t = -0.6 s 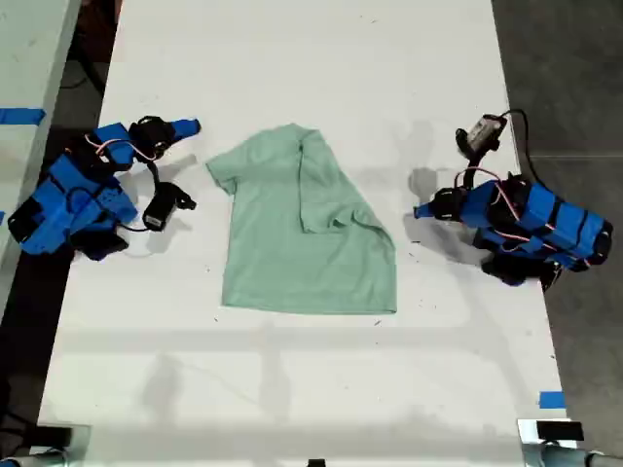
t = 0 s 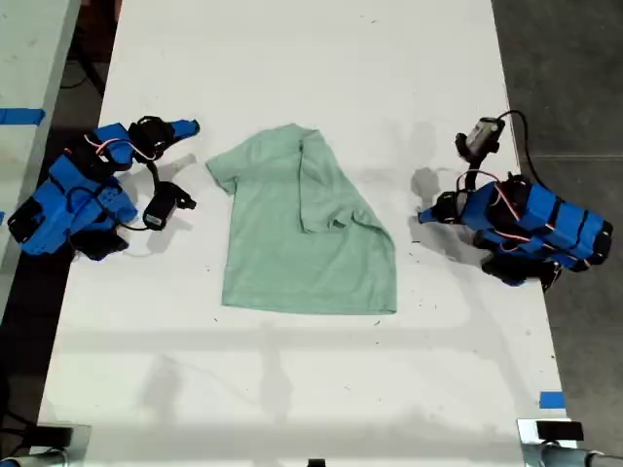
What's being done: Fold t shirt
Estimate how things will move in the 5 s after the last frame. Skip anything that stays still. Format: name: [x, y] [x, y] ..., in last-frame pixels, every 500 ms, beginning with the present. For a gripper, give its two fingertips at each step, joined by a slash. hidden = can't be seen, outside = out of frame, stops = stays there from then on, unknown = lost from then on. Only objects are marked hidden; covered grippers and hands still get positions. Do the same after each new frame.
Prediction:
robot's left gripper: [199, 129]/[199, 129] [194, 123]/[205, 117] [220, 151]/[234, 150] [228, 146]/[229, 146] [301, 175]/[301, 175] [297, 186]/[312, 190] [222, 109]/[222, 109] [203, 132]/[203, 132] stops

